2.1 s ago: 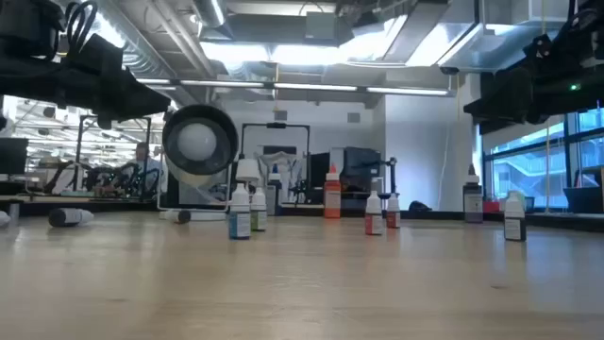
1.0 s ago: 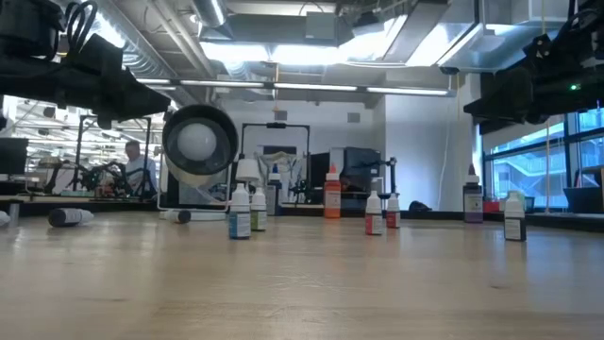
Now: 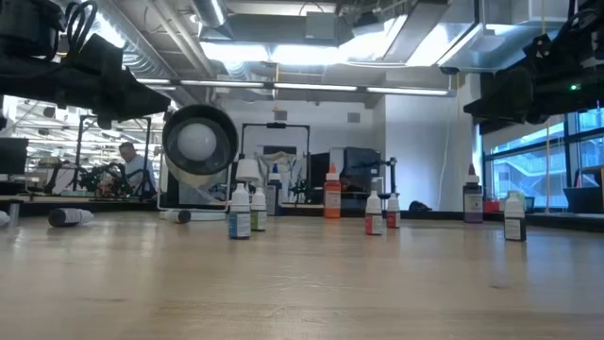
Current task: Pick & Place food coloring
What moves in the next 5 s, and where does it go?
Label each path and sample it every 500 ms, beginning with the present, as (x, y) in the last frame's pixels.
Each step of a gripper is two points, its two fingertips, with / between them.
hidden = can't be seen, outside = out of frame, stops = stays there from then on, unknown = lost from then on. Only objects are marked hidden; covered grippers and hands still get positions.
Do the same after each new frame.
robot's right gripper: (463, 110)/(471, 113) (463, 110)/(471, 113) (463, 110)/(471, 113) (463, 110)/(471, 113) (463, 110)/(471, 113) (463, 108)/(471, 114) (462, 103)/(468, 117) (461, 77)/(463, 107) outside/(469, 35) (499, 57)/(489, 91) (565, 107)/(591, 122)

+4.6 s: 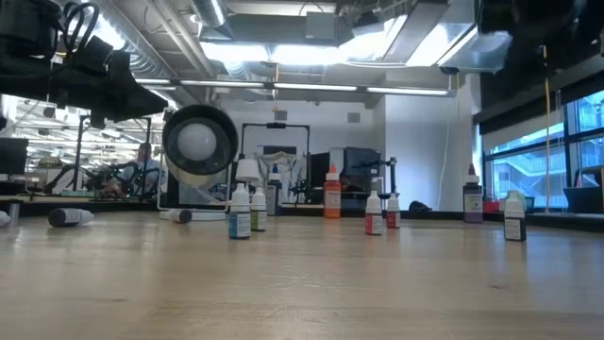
large yellow food coloring bottle: hidden hidden hidden hidden hidden hidden hidden hidden (602, 194) (544, 93) hidden
robot's right gripper: (511, 70)/(509, 101) (570, 115)/(597, 126) (593, 137)/outside (595, 150)/outside (595, 165)/outside outside outside outside (589, 167)/(598, 165) (529, 60)/(536, 68) outside

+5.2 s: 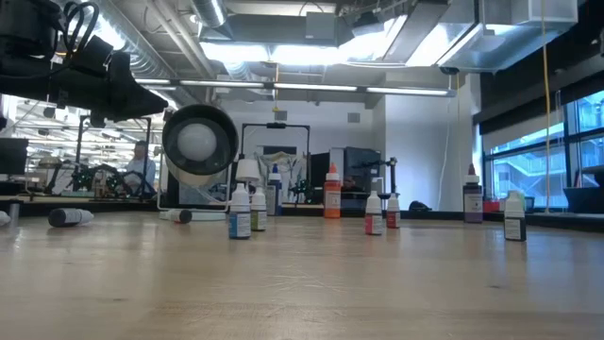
robot's right gripper: outside outside outside outside outside outside outside outside outside outside (563, 0)/(563, 21)

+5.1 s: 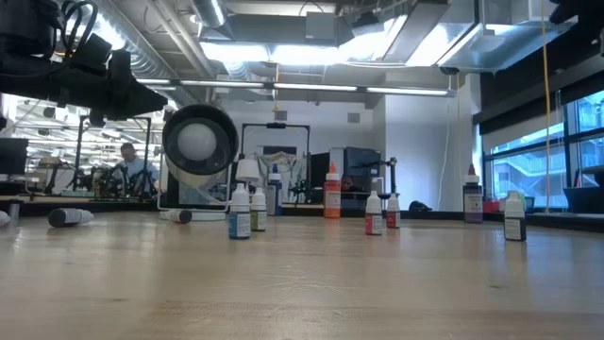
small dark bottle with white cap: (514, 218) (514, 218) (514, 218) (514, 218) (514, 218) (514, 218) (513, 218) (490, 167) hidden hidden hidden
robot's right gripper: (548, 5)/(550, 23) (492, 65)/(502, 68) (456, 102)/(455, 109) (505, 169)/(493, 172) (509, 184)/(493, 187) (517, 207)/(501, 207) (511, 208)/(507, 208) (486, 157)/(482, 158) outside/(600, 41) outside outside

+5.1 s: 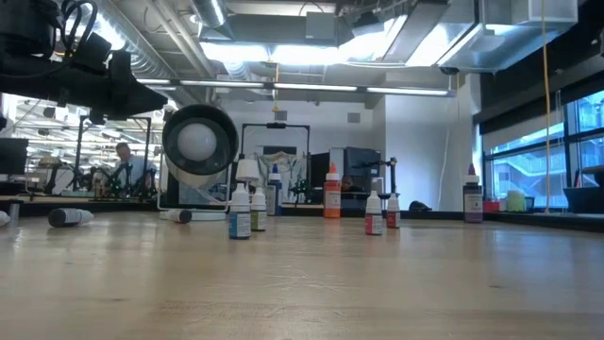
robot's right gripper: outside outside outside outside (504, 54)/(495, 53) (431, 98)/(426, 98) (433, 105)/(438, 107) (423, 112)/(436, 115) (428, 135)/(447, 135) (444, 161)/(462, 160) (455, 179)/(472, 177)

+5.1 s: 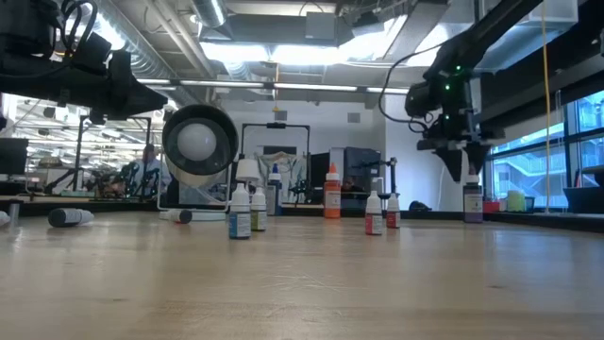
large purple food coloring bottle: (473, 197) (473, 197) (473, 197) (489, 137) (533, 83) (584, 57) hidden hidden hidden hidden hidden
robot's right gripper: (457, 183)/(474, 179) (467, 183)/(479, 180) (468, 182)/(476, 180) (475, 130)/(483, 131) (530, 35)/(535, 49) outside outside outside outside outside outside

